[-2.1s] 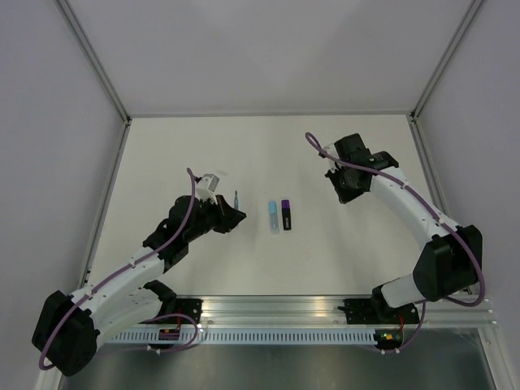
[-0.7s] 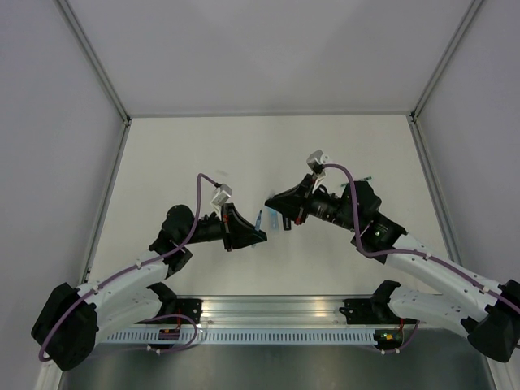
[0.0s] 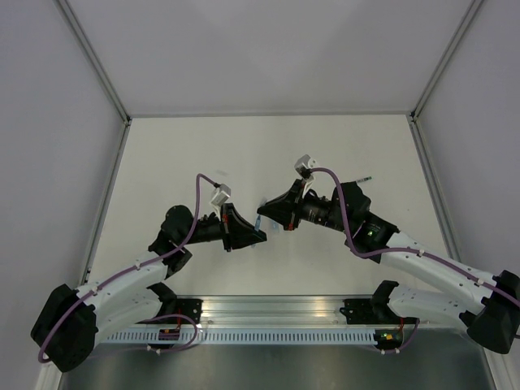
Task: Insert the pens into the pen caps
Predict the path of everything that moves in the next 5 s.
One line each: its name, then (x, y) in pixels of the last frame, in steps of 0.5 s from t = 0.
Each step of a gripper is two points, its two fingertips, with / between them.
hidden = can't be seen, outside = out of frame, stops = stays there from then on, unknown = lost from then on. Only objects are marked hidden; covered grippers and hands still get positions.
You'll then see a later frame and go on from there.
light blue pen: (256, 229) (256, 229) (255, 230) (254, 232) (253, 232) (253, 231) (253, 231) (252, 232) (254, 230) (260, 224) (262, 220)
translucent bluish pen cap: (262, 204) (262, 204) (260, 208) (257, 214) (256, 216) (256, 214) (254, 214) (254, 215) (256, 213) (263, 207) (265, 203)
robot's left gripper: (266, 235)/(266, 236) (266, 236)/(266, 236) (265, 236)/(265, 237) (264, 239)/(264, 240) (263, 238)/(263, 239) (263, 238)/(263, 238) (263, 238)/(263, 238) (263, 240)/(263, 241) (262, 236)/(262, 237) (269, 227)/(269, 227) (269, 221)/(270, 222)
robot's right gripper: (259, 208)/(259, 208) (259, 209)/(259, 209) (257, 212)/(257, 212) (256, 218)/(256, 218) (254, 232)/(258, 224) (255, 223)/(263, 210) (250, 209)/(254, 205) (251, 212)/(251, 212) (250, 210)/(250, 210) (259, 201)/(259, 201) (262, 197)/(262, 197)

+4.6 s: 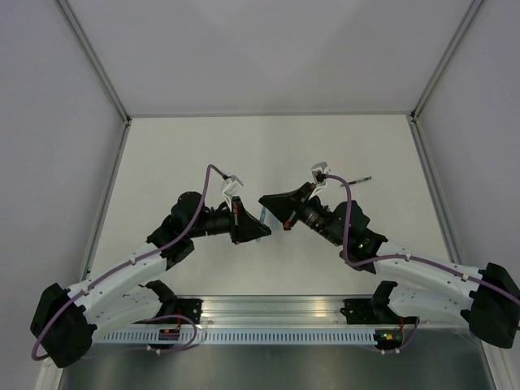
light blue pen: (262, 223) (262, 219) (259, 225) (257, 224) (254, 209) (246, 197) (239, 197) (234, 200) (231, 201) stops
translucent bluish pen cap: (265, 206) (265, 202) (262, 209) (262, 213) (262, 204) (257, 188) (252, 183) (247, 183) (242, 184) (238, 185) (237, 189)
robot's left gripper: (269, 226)/(270, 227) (268, 221)/(269, 222) (271, 224)/(271, 224) (260, 222)/(260, 223) (258, 206)/(258, 206) (254, 192)/(254, 192) (250, 186)/(250, 187) (245, 187)/(245, 187) (239, 187)/(239, 188) (236, 189)/(236, 189) (236, 190)/(238, 195)
robot's right gripper: (260, 201)/(260, 201) (261, 198)/(261, 198) (258, 204)/(258, 204) (261, 217)/(261, 217) (258, 207)/(259, 206) (248, 226)/(257, 208) (240, 234)/(247, 217) (220, 222)/(225, 211) (218, 216)/(220, 210) (216, 217)/(216, 217) (217, 222)/(217, 222)

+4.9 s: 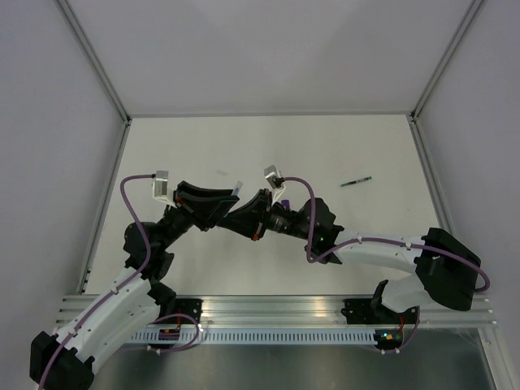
light blue pen: (229, 203) (228, 211) (229, 216) (231, 218) (231, 219) (230, 219) (233, 220) (238, 224) (239, 228) (239, 227) (245, 216)
translucent bluish pen cap: (237, 188) (234, 195) (233, 199) (234, 201) (234, 201) (232, 200) (233, 202) (236, 206) (237, 210) (234, 210) (235, 200)
robot's left gripper: (235, 190)/(237, 195) (239, 195)/(240, 199) (240, 201)/(242, 207) (239, 204)/(240, 208) (239, 206)/(239, 206) (238, 206)/(238, 206) (236, 199)/(238, 210) (234, 191)/(238, 206) (239, 195)/(242, 201) (236, 199)/(236, 199) (235, 191)/(235, 191)
robot's right gripper: (218, 221)/(218, 221) (218, 230)/(218, 230) (223, 231)/(223, 231) (226, 232)/(226, 232) (226, 233)/(229, 224) (223, 229)/(225, 222) (222, 227)/(222, 227) (231, 235)/(231, 235) (233, 236)/(233, 236) (234, 234)/(234, 234) (242, 222)/(242, 222)

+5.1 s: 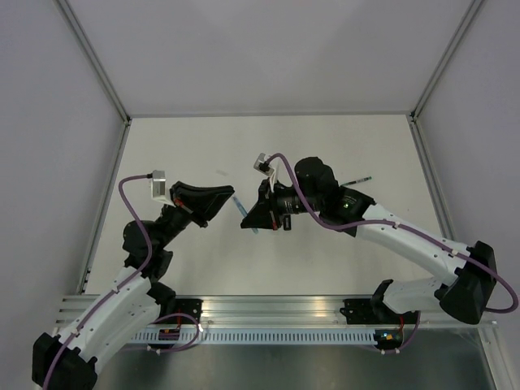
light blue pen: (245, 214) (244, 208) (286, 194) (298, 206) (300, 214) (296, 215) stops
translucent bluish pen cap: (235, 198) (232, 191) (283, 180) (296, 193) (298, 201) (293, 203) stops
robot's left gripper: (234, 189)/(234, 189) (233, 182)/(233, 182) (234, 190)/(247, 197) (224, 206)/(245, 205) (220, 205)/(241, 205) (223, 206)/(244, 207) (229, 208)/(248, 211) (233, 209)/(251, 212) (236, 209)/(252, 213) stops
robot's right gripper: (243, 220)/(243, 220) (241, 213)/(241, 213) (289, 198)/(289, 198) (299, 219)/(299, 219) (302, 217)/(305, 217) (299, 185)/(305, 184) (343, 161)/(349, 156) (354, 190)/(357, 183) (357, 185)/(361, 177) (358, 180)/(361, 174) (357, 179)/(357, 179)

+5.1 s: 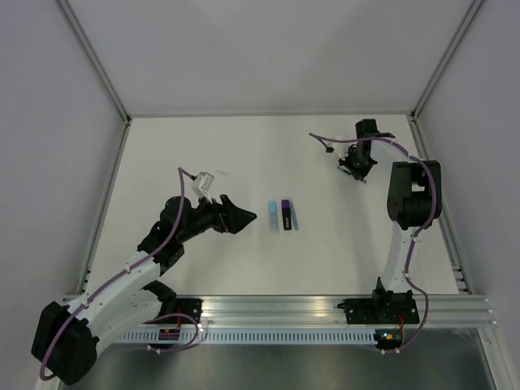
dark green pen: (352, 175) (326, 157) hidden (265, 195) (262, 197) (257, 202) (262, 204) (279, 196) (306, 188) stops
robot's left gripper: (239, 211)/(255, 214) (236, 209)/(253, 211) (241, 196)/(257, 193) (244, 189)/(260, 186) (253, 192)/(266, 191) (261, 193)/(261, 193) (263, 197)/(263, 197) (240, 181)/(254, 174) (218, 168)/(228, 155) (216, 176)/(225, 165) (217, 176)/(223, 167)
robot's right gripper: (356, 178)/(356, 178) (332, 163)/(332, 163) (283, 184)/(283, 184) (268, 204)/(268, 204) (264, 203)/(264, 203) (258, 209)/(258, 209) (256, 213)/(256, 213) (281, 199)/(281, 199) (303, 193)/(303, 193) (302, 195)/(302, 195) (300, 198)/(300, 198)

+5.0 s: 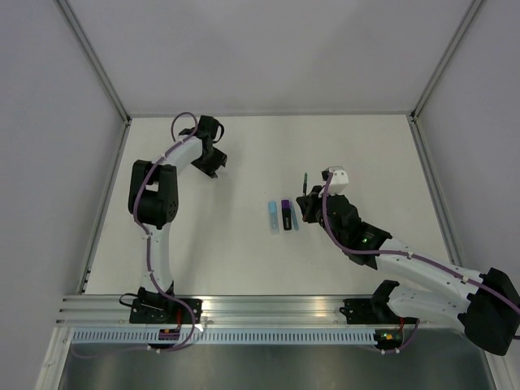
dark green pen: (305, 192) (303, 192) (303, 192) (303, 192) (285, 201) (265, 213) (264, 213) (267, 210) (272, 207) (275, 206) (272, 209)
clear pen cap: (222, 172) (222, 173) (221, 177) (220, 182) (227, 175) (254, 173) (258, 172) (259, 172) (263, 175) (266, 178) (260, 174)
robot's left gripper: (217, 176)/(223, 167) (216, 180)/(222, 173) (216, 182)/(219, 178) (218, 183)/(218, 183) (226, 176)/(226, 176) (257, 177)/(257, 177) (260, 176)/(260, 176) (261, 176)/(261, 176) (265, 180)/(265, 180) (268, 183)/(268, 183) (263, 178)/(263, 178)
robot's right gripper: (300, 198)/(300, 198) (298, 199)/(298, 199) (298, 199)/(298, 199) (298, 199)/(298, 199) (281, 208)/(281, 208) (259, 222)/(259, 222) (260, 220)/(260, 220) (262, 217)/(262, 217) (265, 214)/(265, 214) (269, 212)/(269, 212) (267, 216)/(267, 216)

